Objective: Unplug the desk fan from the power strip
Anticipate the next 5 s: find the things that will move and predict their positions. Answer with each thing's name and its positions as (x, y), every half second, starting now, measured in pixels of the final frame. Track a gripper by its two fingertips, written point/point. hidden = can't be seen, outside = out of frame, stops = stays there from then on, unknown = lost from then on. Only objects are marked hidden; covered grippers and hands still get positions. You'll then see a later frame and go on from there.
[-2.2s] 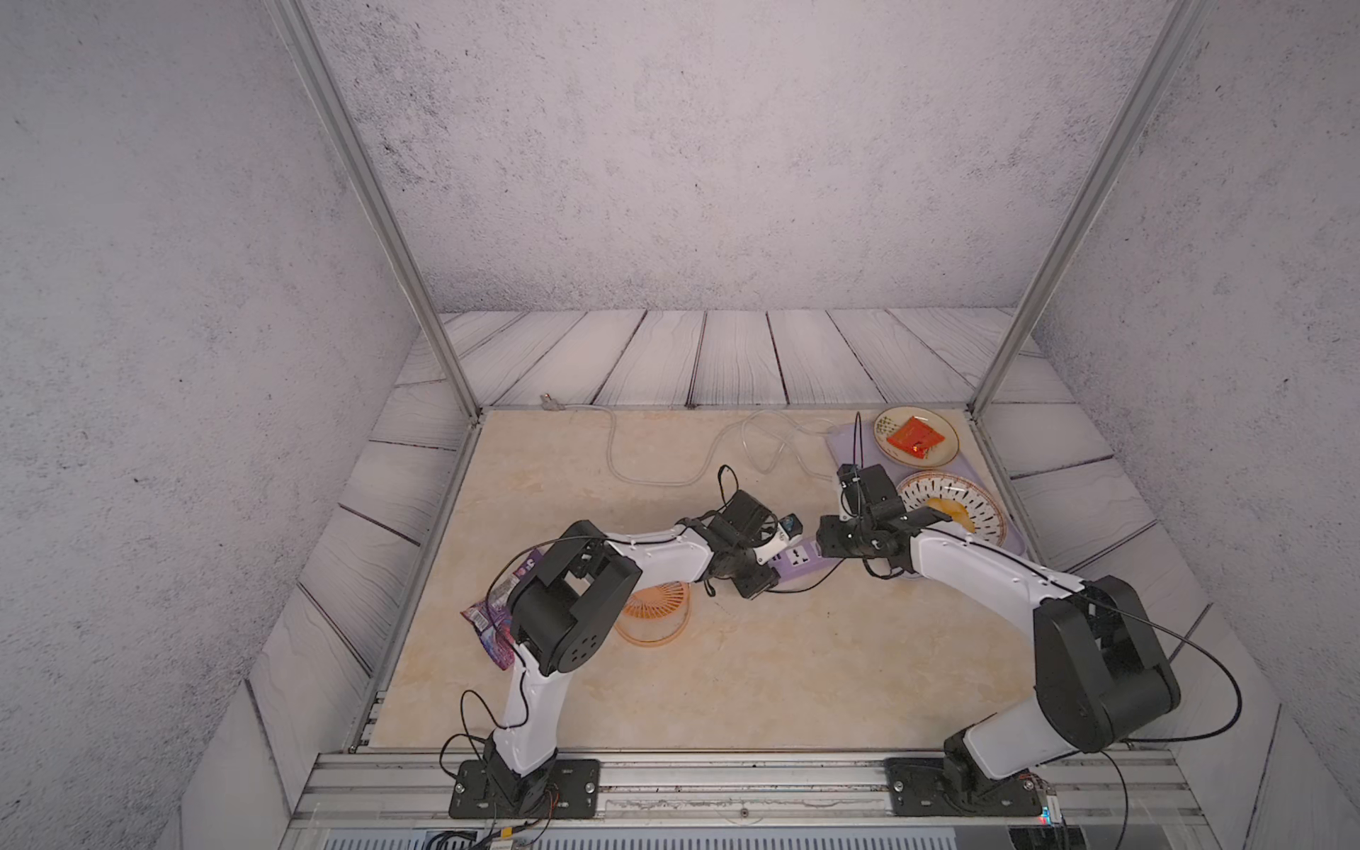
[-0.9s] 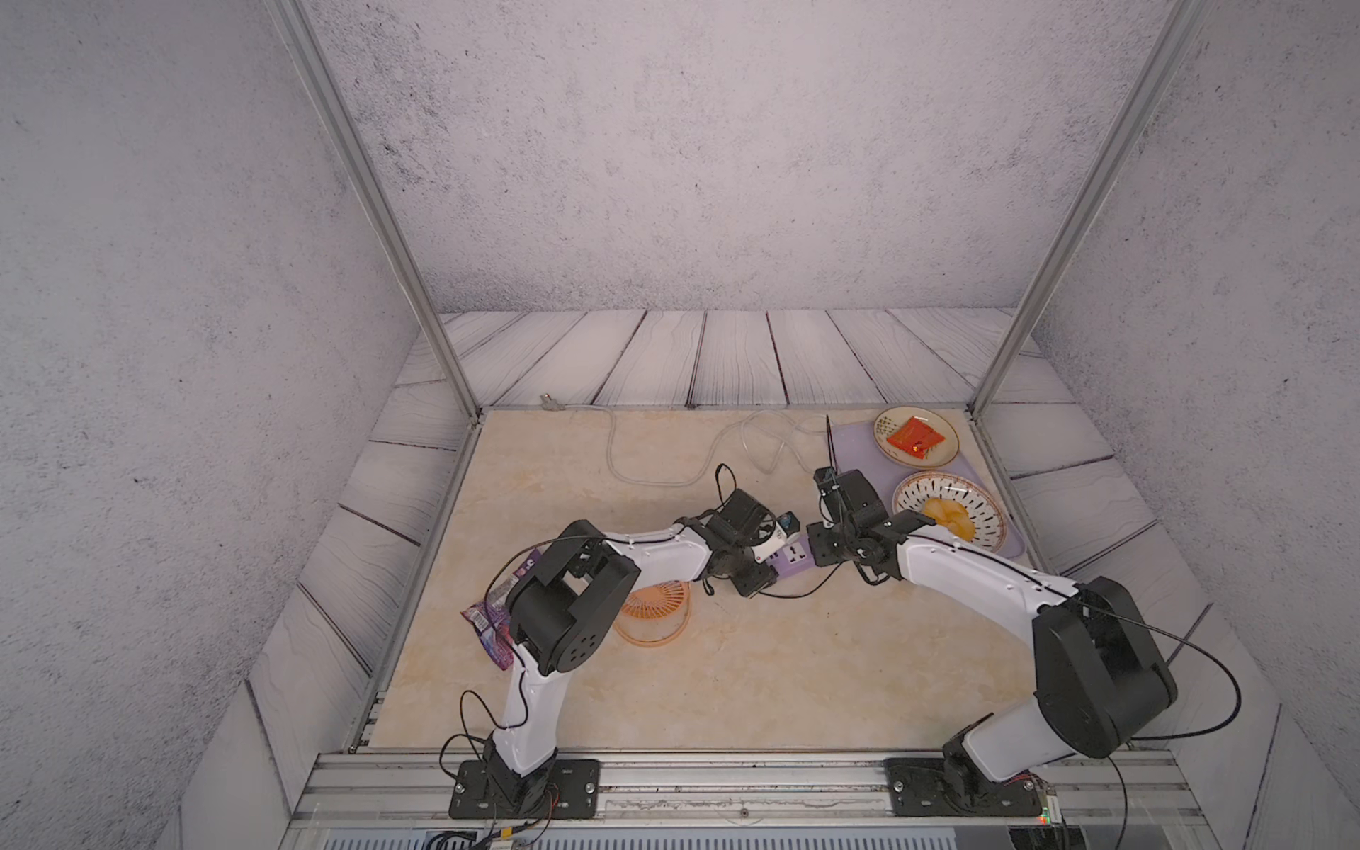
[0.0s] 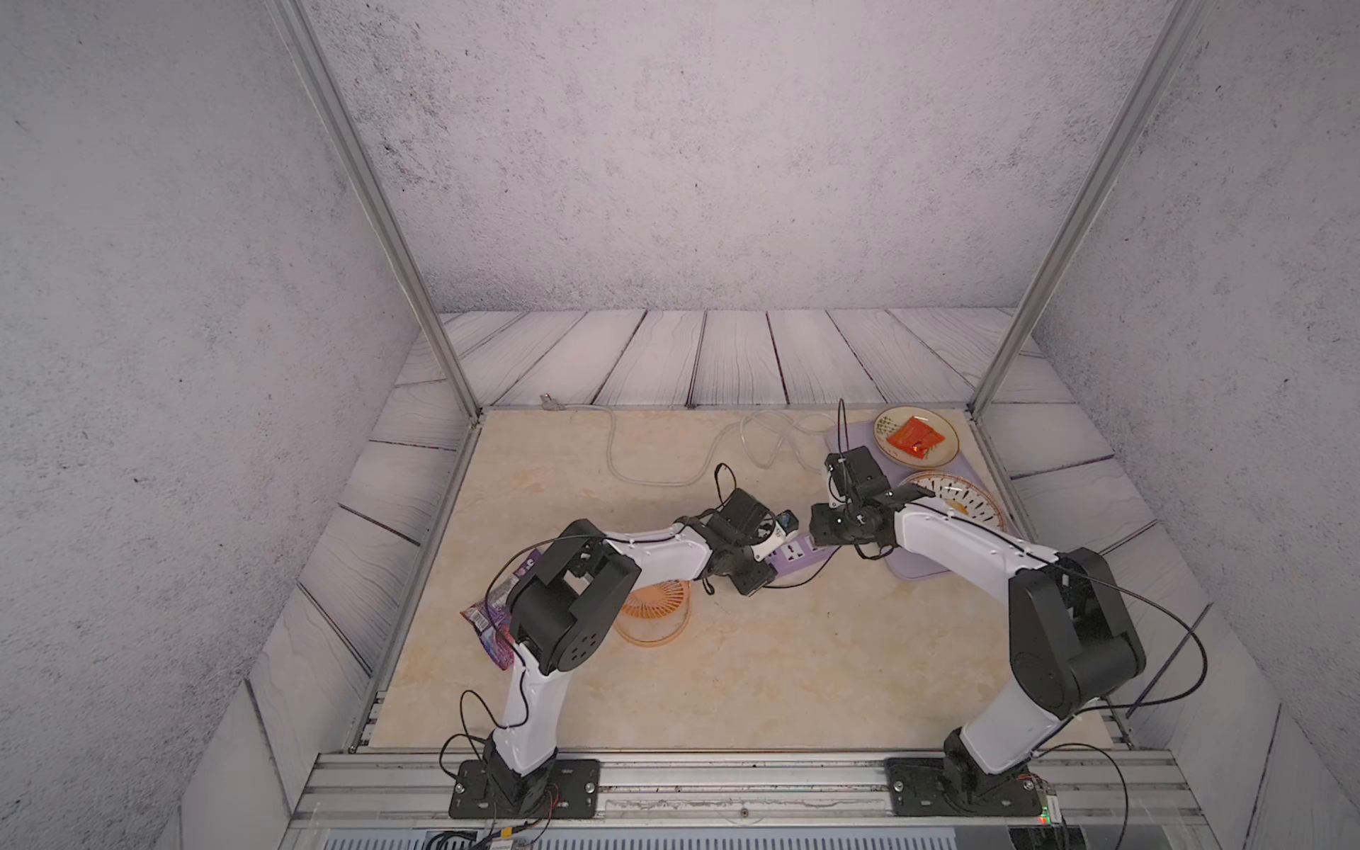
pink plug adapter: (818, 533) (812, 538) (818, 538) (817, 558) (817, 579) (813, 597) (798, 606) (797, 606) (806, 600) stops
left gripper: (771, 576)/(759, 552) (773, 576)/(761, 552) (776, 574)/(763, 550) (773, 568)/(760, 544) (770, 562)/(757, 538) (761, 557)/(749, 533) (735, 558)/(724, 534) (725, 561)/(714, 538) (722, 559)/(711, 536) (706, 552)/(694, 527) (639, 515)/(601, 508)
right gripper: (818, 544)/(814, 518) (810, 550)/(805, 523) (818, 552)/(814, 525) (819, 571)/(815, 546) (820, 590)/(815, 567) (818, 607)/(812, 586) (807, 612)/(796, 595) (807, 614)/(794, 597) (814, 611)/(802, 594) (826, 608)/(819, 588) (859, 574)/(865, 542)

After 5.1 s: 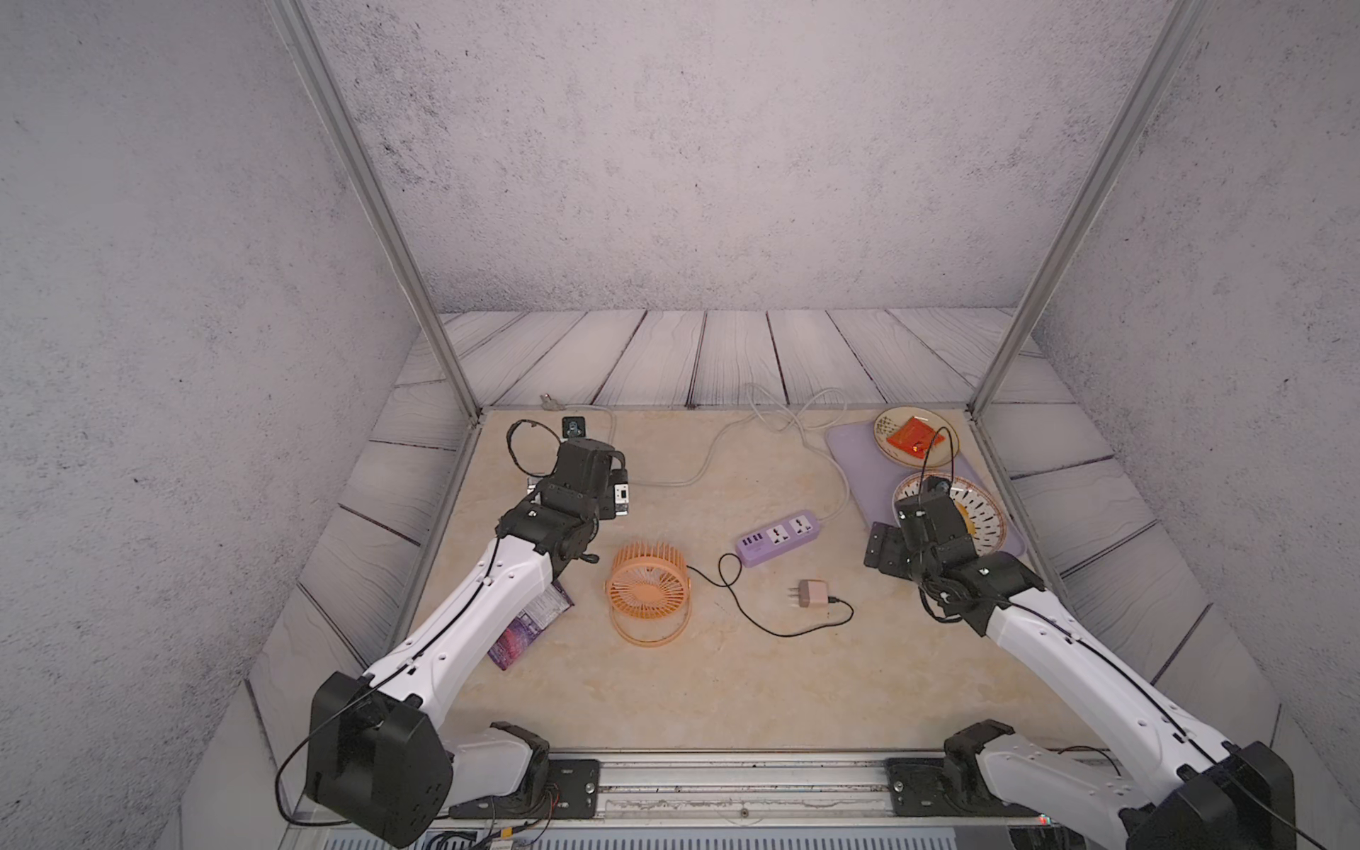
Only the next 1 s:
left gripper: (623, 506)/(578, 504) (608, 520)/(552, 519) (594, 534)/(527, 534)
right gripper: (867, 565)/(876, 531) (876, 556)/(915, 539) (885, 548)/(955, 547)

